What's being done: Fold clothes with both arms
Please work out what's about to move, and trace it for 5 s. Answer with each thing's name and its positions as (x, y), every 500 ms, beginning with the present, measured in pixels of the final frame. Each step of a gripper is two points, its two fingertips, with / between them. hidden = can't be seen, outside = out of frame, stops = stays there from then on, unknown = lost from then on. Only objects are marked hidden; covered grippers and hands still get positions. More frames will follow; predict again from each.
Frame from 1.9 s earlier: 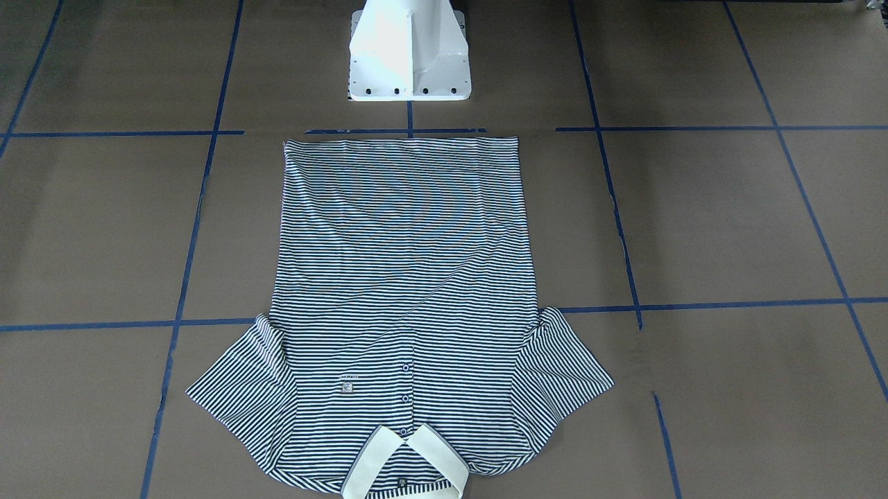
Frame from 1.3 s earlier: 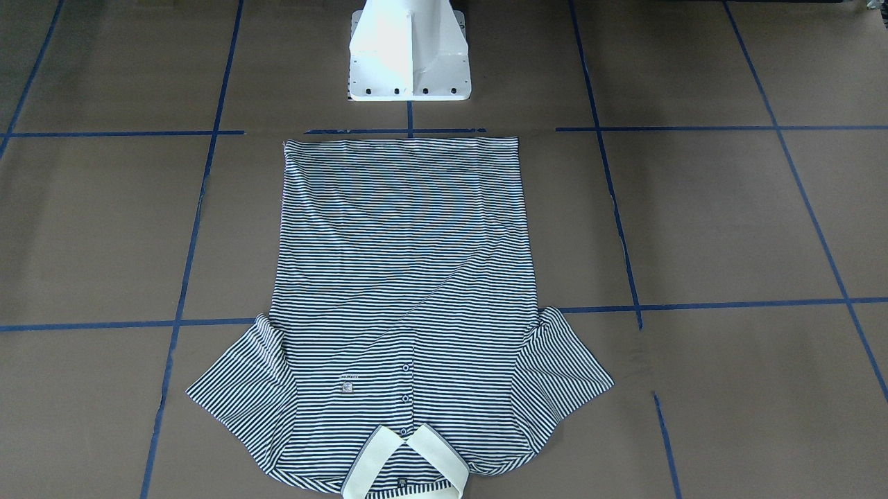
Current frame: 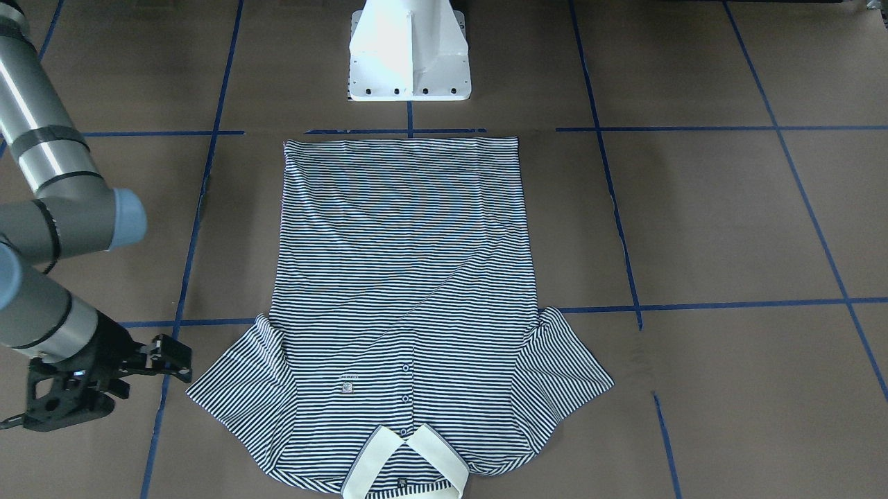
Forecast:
robot's left gripper: outside outside outside outside outside outside outside (827, 336)/(767, 324) (667, 350)/(616, 354) (625, 369)/(577, 375) (614, 377)/(574, 382)
robot's right gripper: (185, 377)/(127, 393) (234, 387)/(179, 399) (226, 390)/(177, 399) (215, 396)/(199, 399) (249, 384)/(248, 385) (349, 369)/(348, 370) (375, 377)/(351, 384) (356, 372)/(297, 385) (292, 325)/(230, 337) stops

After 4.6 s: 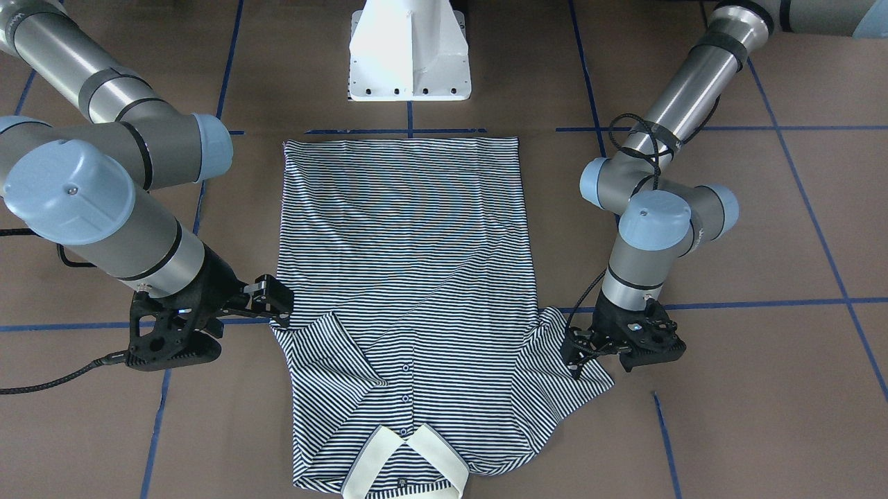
robot's left gripper: (623, 370)/(575, 377) (612, 378)/(576, 383) (589, 385)/(575, 386) (543, 394)/(543, 394) (481, 387)/(480, 387) (467, 368)/(441, 374) (492, 372)/(439, 383) (519, 392)/(467, 405) (513, 383)/(462, 394) (517, 356)/(466, 367) (490, 316)/(439, 325)
robot's right gripper: (286, 322)/(225, 332) (287, 322)/(226, 332) (285, 324)/(225, 333) (281, 329)/(220, 337) (276, 331)/(216, 339) stops

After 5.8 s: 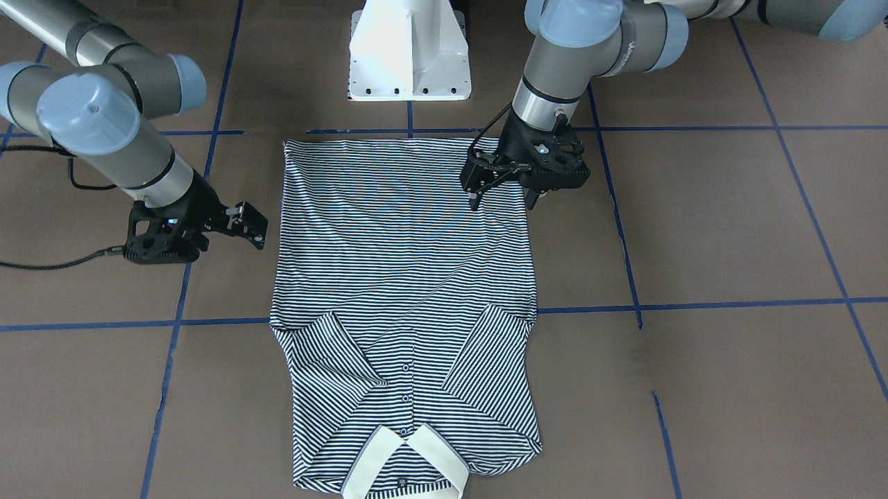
robot's left gripper: (524, 209)/(473, 210) (539, 190)/(487, 188) (537, 186)/(485, 182) (537, 185)/(485, 182) (537, 186)/(485, 182) (538, 186)/(485, 183) (551, 161)/(506, 166) (530, 132)/(494, 143) (529, 139)/(497, 151) (528, 144)/(501, 154) (514, 147)/(506, 150)
robot's right gripper: (262, 248)/(210, 250) (294, 170)/(249, 169) (315, 151)/(272, 150) (316, 150)/(277, 149) (304, 152)/(288, 151) (297, 152)/(296, 152) (301, 143)/(300, 143) stops

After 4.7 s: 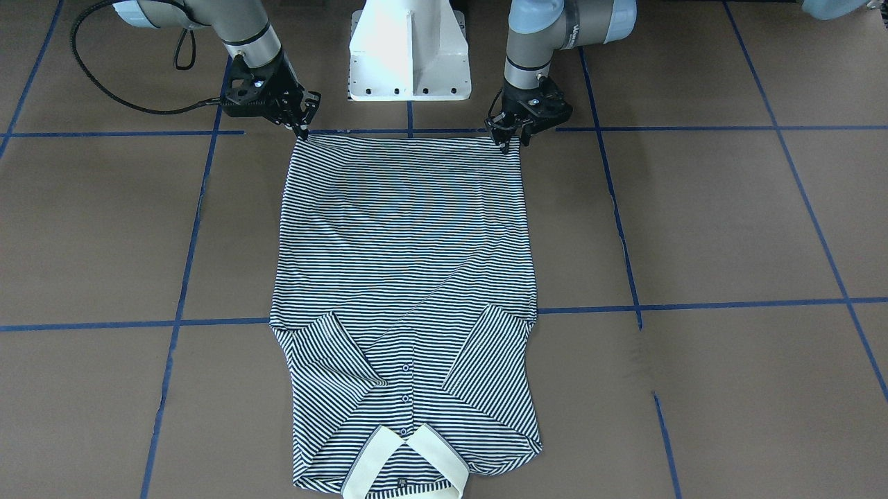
striped polo shirt with white collar: (407, 319) (406, 314) (404, 277) (403, 248) (406, 267) (409, 286) (411, 297) stops
robot's left gripper: (525, 145)/(502, 153) (509, 146)/(507, 146) (501, 121)/(500, 121) (496, 50)/(495, 50) (502, 61)/(501, 62) (528, 171)/(527, 171) (554, 265)/(553, 265) (563, 306)/(562, 306) (555, 313)/(554, 313) (556, 316)/(548, 318) (578, 308)/(531, 318)
robot's right gripper: (306, 138)/(305, 138) (304, 138)/(303, 138) (290, 120)/(289, 120) (284, 72)/(283, 73) (279, 111)/(278, 111) (273, 227)/(272, 227) (283, 335)/(281, 336) (279, 379)/(278, 380) (284, 381)/(283, 382) (297, 375)/(283, 379) (309, 322)/(259, 337)

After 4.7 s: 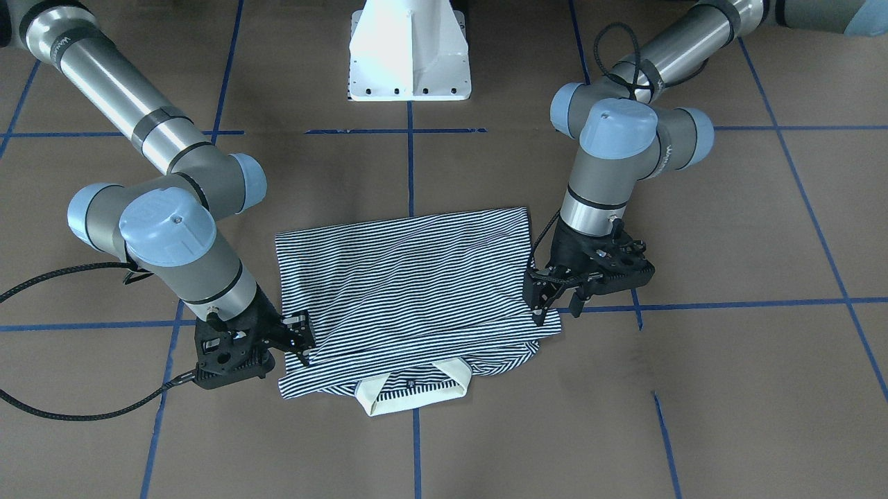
striped polo shirt with white collar: (411, 304) (411, 304) (411, 304) (409, 303) (397, 294) (383, 282) (357, 233) (334, 190) stops
robot's left gripper: (569, 316)/(538, 323) (575, 303)/(527, 313) (571, 299)/(523, 308) (572, 299)/(524, 307) (571, 299)/(522, 307) (569, 297)/(519, 304) (568, 294)/(519, 300) (561, 283)/(511, 288) (505, 194)/(466, 204) (481, 170)/(448, 186) (483, 183)/(453, 200)
robot's right gripper: (305, 362)/(270, 372) (308, 281)/(259, 295) (309, 246)/(263, 259) (315, 238)/(275, 250) (292, 244)/(288, 246) (265, 207)/(264, 208) (275, 110)/(274, 110) (300, 72)/(287, 77) (299, 96)/(263, 116) (291, 126)/(253, 146) (291, 130)/(254, 150)

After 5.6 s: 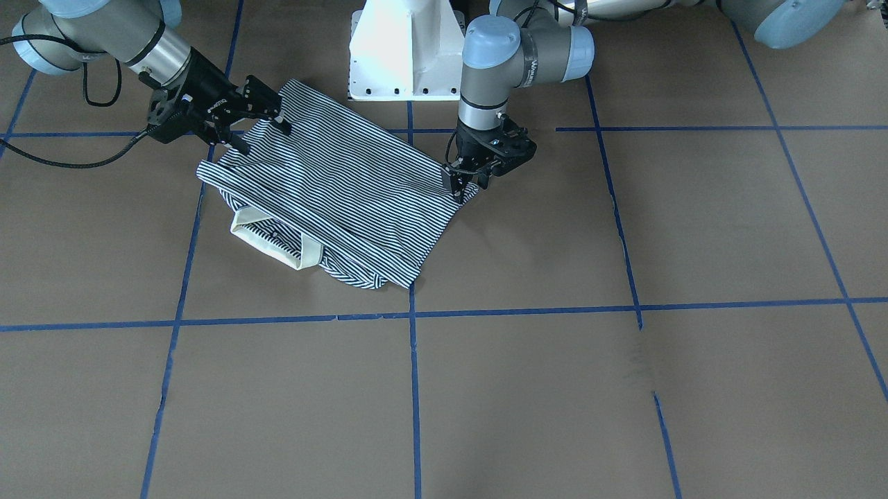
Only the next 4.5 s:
striped polo shirt with white collar: (334, 190) (338, 192) (363, 209) (386, 226) (397, 247) (408, 268) (416, 284) stops
robot's left gripper: (482, 188)/(457, 202) (470, 197)/(468, 198) (481, 212)/(480, 213) (514, 282)/(512, 282) (500, 375)/(499, 375) (490, 406)/(488, 407) (530, 396)/(483, 408) (574, 314)/(520, 320) (587, 274)/(533, 278) (586, 273)/(533, 276)
robot's right gripper: (290, 133)/(252, 152) (289, 135)/(251, 154) (288, 137)/(250, 155) (287, 138)/(249, 156) (287, 138)/(249, 156) (287, 139)/(249, 157) (293, 155)/(253, 169) (358, 172)/(309, 178) (406, 164)/(359, 164) (392, 168)/(348, 165)

